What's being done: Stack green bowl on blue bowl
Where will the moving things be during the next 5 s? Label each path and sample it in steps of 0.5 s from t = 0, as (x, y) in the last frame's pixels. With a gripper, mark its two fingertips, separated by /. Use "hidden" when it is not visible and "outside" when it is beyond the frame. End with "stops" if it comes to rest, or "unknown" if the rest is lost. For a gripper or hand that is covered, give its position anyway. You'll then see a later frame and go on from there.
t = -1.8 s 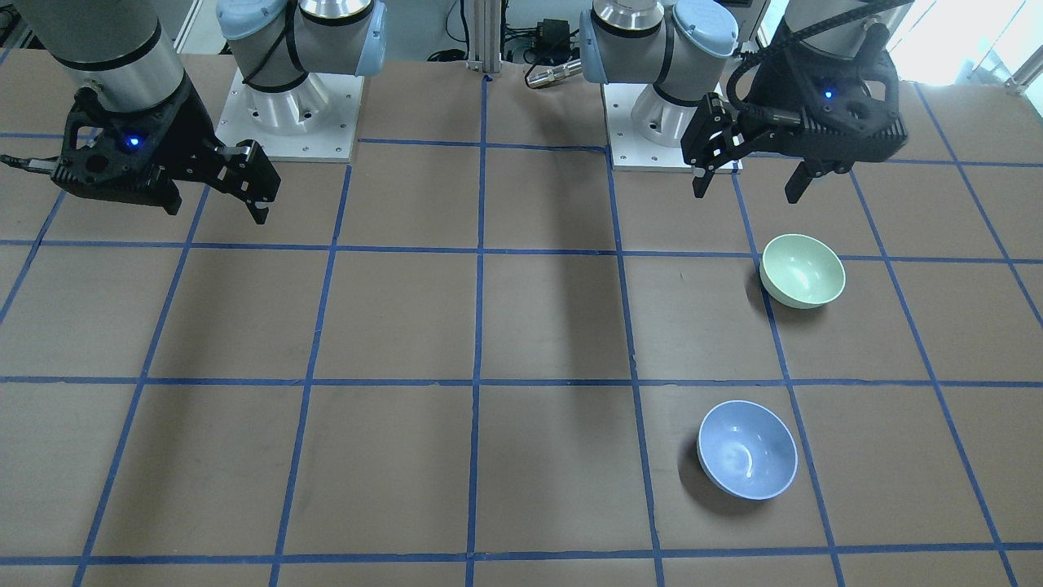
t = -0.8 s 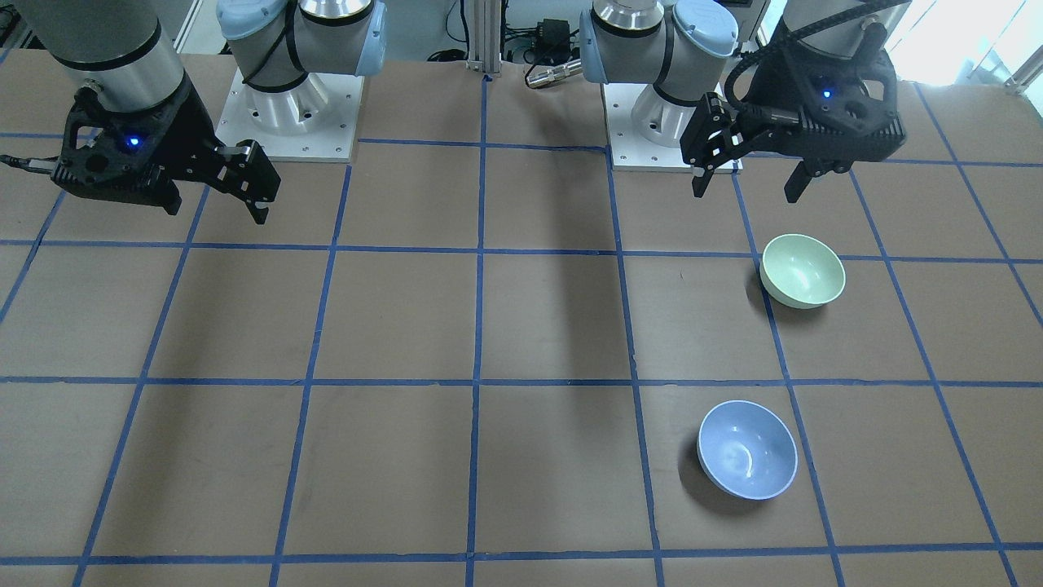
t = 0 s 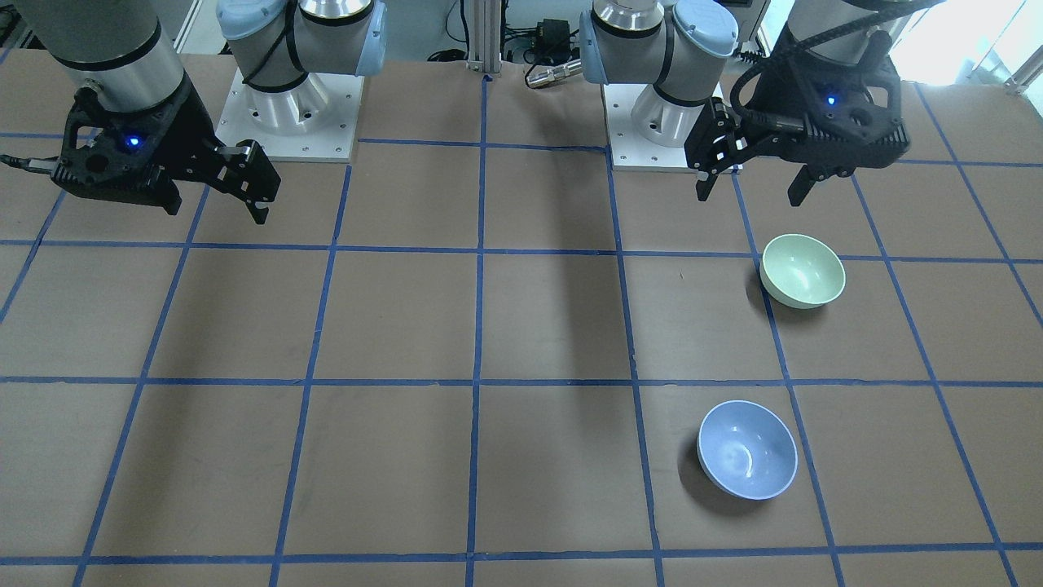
robot's left gripper: (787, 202)/(703, 197) (836, 224)/(759, 219) (896, 248)/(830, 240) (901, 267)/(844, 258) (880, 279)/(830, 268) (860, 286)/(813, 276) (847, 288)/(803, 278) (831, 288)/(803, 282) (818, 287)/(805, 284) stops

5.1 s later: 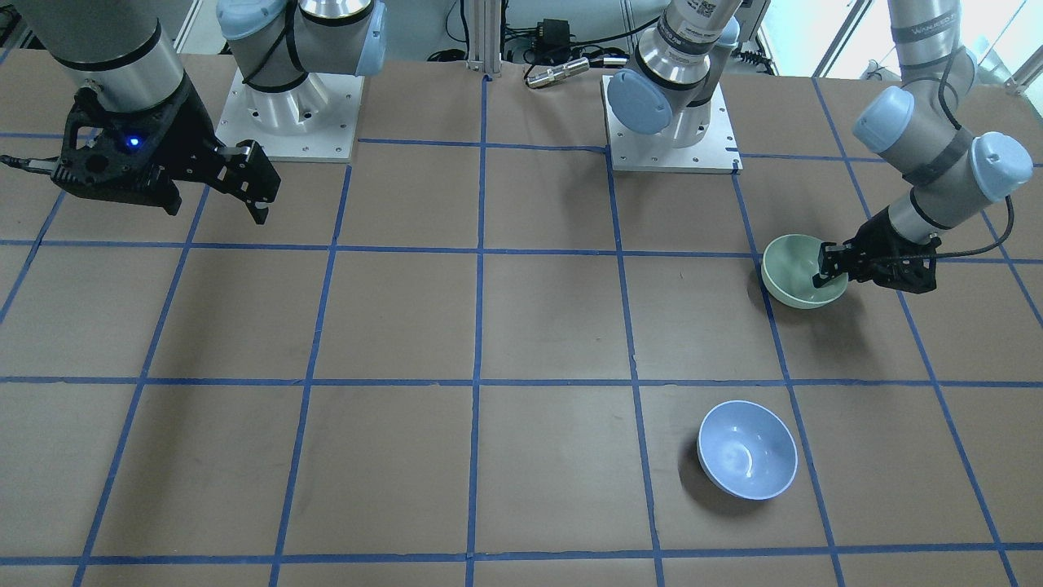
green bowl: (805, 271) (817, 272) (846, 278) (851, 307) (839, 353) (816, 391) (793, 427) (776, 448) (767, 448) (758, 447) (753, 447)
robot's left gripper: (822, 286)/(814, 285) (836, 286)/(832, 285) (867, 287)/(863, 286) (872, 321)/(867, 320) (858, 361)/(853, 361) (830, 417)/(826, 416) (802, 444)/(798, 443) (794, 453)/(789, 453) (788, 448)/(783, 447) (785, 444)/(781, 444) (799, 441)/(775, 440)

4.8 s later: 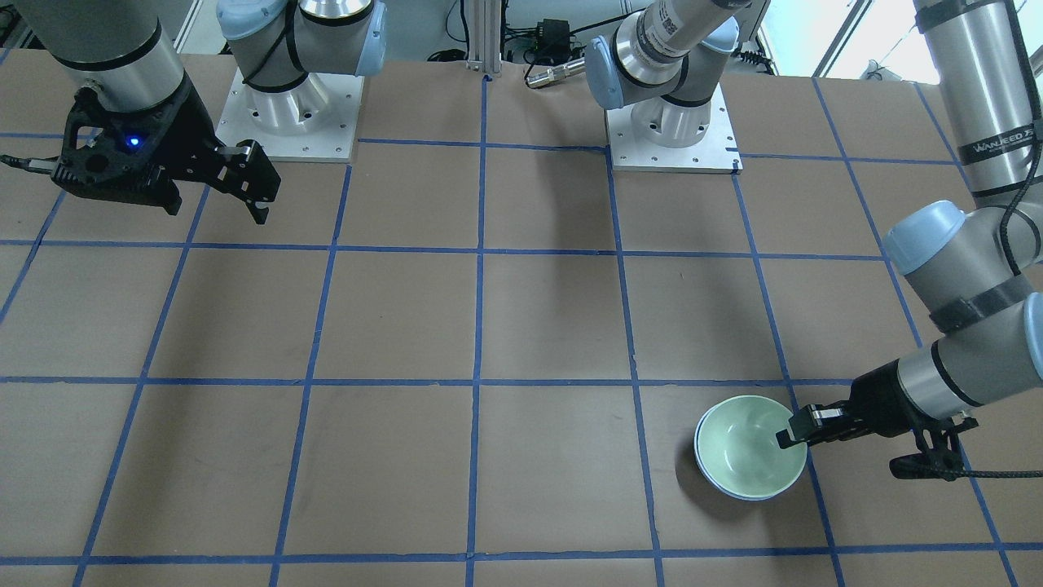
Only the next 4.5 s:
robot's left gripper: (790, 443)/(780, 442) (818, 434)/(774, 433) (822, 404)/(764, 403) (786, 327)/(715, 327) (768, 238)/(690, 236) (773, 195)/(693, 193) (772, 193)/(692, 191) (774, 197)/(693, 195) (771, 190)/(689, 188) (770, 188)/(688, 186)

